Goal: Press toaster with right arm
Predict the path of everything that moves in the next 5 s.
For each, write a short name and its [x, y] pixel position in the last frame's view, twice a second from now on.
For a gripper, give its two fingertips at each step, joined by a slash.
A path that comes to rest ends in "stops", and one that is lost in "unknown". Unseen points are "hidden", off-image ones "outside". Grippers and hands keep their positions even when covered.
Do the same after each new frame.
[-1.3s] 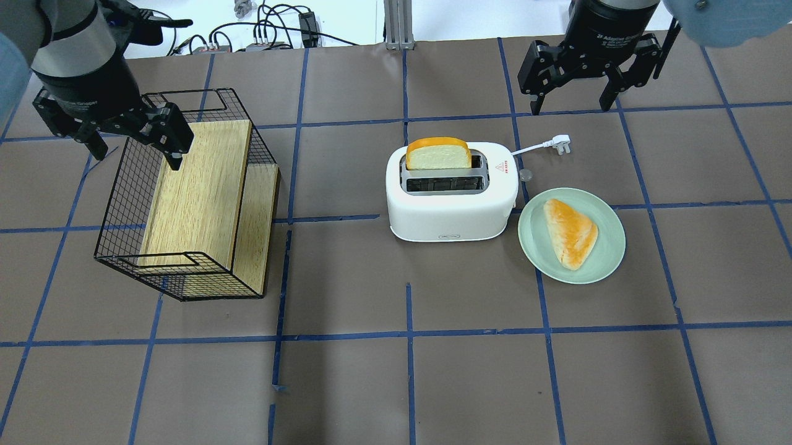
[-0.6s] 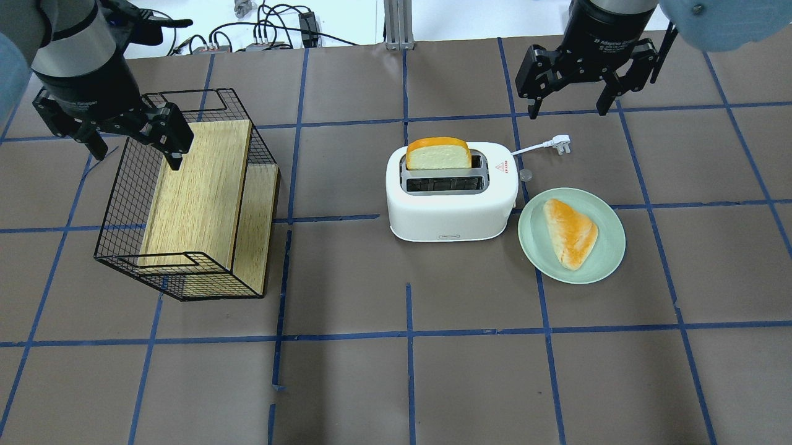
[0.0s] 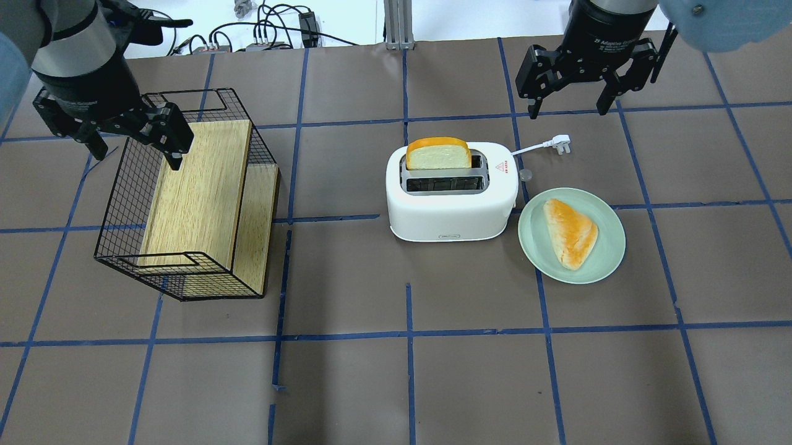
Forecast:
right gripper: [532, 117]/[601, 114] [532, 117]/[601, 114] [532, 117]/[601, 114] [532, 117]/[601, 114] [533, 117]/[600, 113] [537, 124]/[588, 121] [542, 132]/[573, 131] [547, 141]/[559, 141] [542, 155]/[548, 157] [533, 173]/[539, 175] [530, 180]/[535, 181]

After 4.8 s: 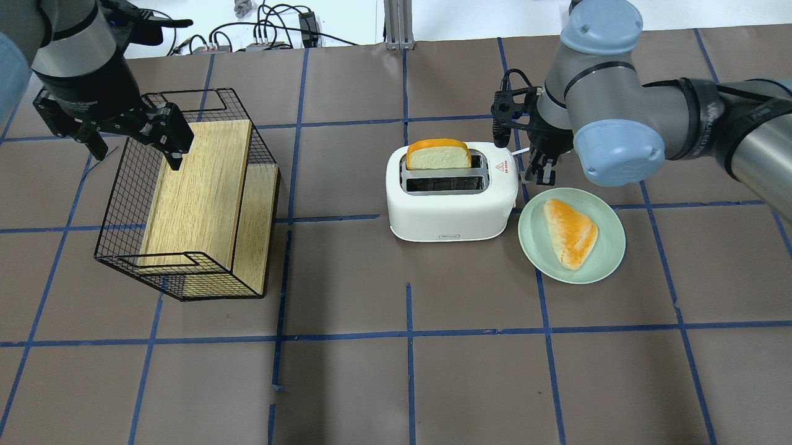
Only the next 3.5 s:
right gripper: [531, 178]/[536, 180] [529, 181]/[534, 183] [527, 182]/[533, 184] [527, 183]/[532, 185] [525, 187]/[530, 188] [526, 184]/[531, 185] [538, 162]/[544, 163] [547, 145]/[553, 146]

